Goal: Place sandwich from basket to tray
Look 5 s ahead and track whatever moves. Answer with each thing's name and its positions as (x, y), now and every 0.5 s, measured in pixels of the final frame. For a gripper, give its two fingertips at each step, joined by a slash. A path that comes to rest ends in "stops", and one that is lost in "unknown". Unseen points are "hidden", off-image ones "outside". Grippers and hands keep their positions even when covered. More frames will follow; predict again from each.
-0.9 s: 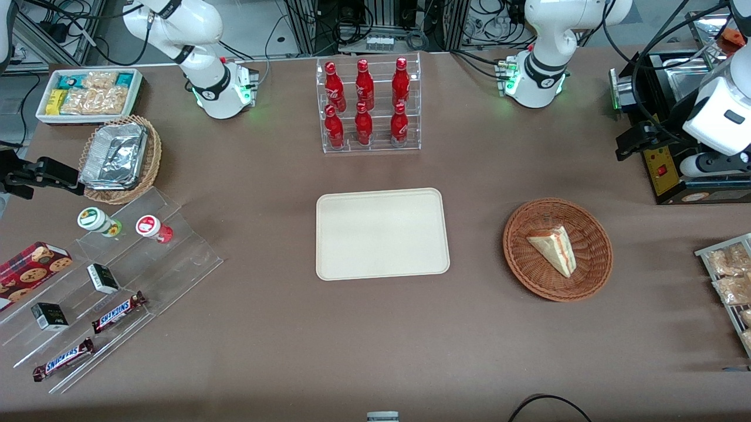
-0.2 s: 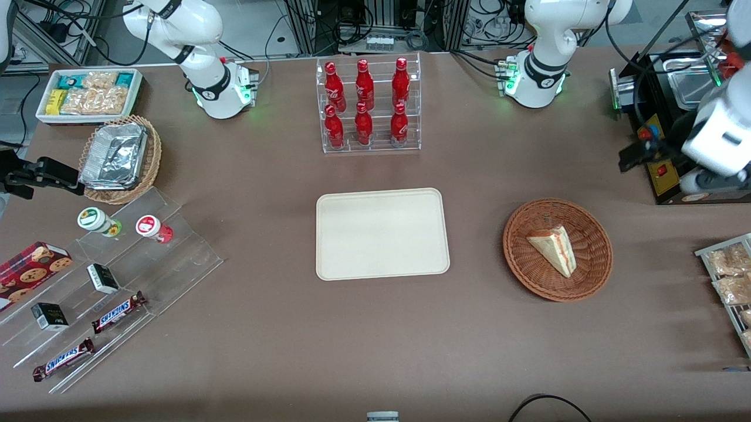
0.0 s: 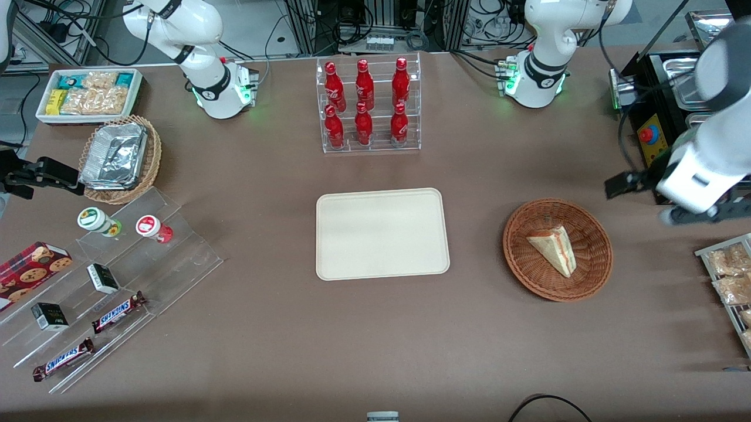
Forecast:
triangular sandwich: (555, 249) (555, 249) (555, 249) (555, 249) (555, 249) (555, 249) (559, 243) (536, 231) (473, 224) (404, 227) (382, 230)
gripper: (608, 197)/(652, 191) (582, 229)/(619, 219) (565, 241)/(594, 226) (556, 243)/(583, 228) (546, 246)/(573, 231) (544, 246)/(567, 234) (553, 240)/(560, 236) (549, 217)/(554, 215) (464, 207)/(470, 206) (398, 209)/(404, 208) (376, 214)/(381, 215)

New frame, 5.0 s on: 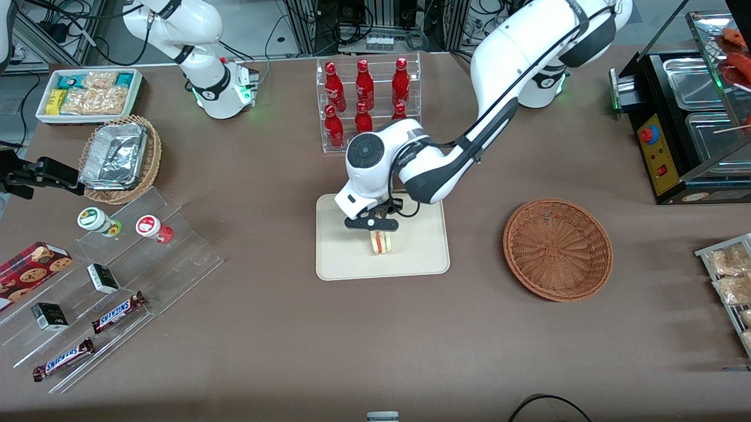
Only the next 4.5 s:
gripper: (376, 215)/(381, 215) (375, 217)/(380, 217) (367, 219)/(392, 219) (403, 215)/(440, 206) (461, 202)/(504, 192) (537, 191)/(584, 184) (598, 181)/(646, 176) (635, 161)/(683, 158) (628, 156)/(675, 154) (634, 158)/(683, 155)

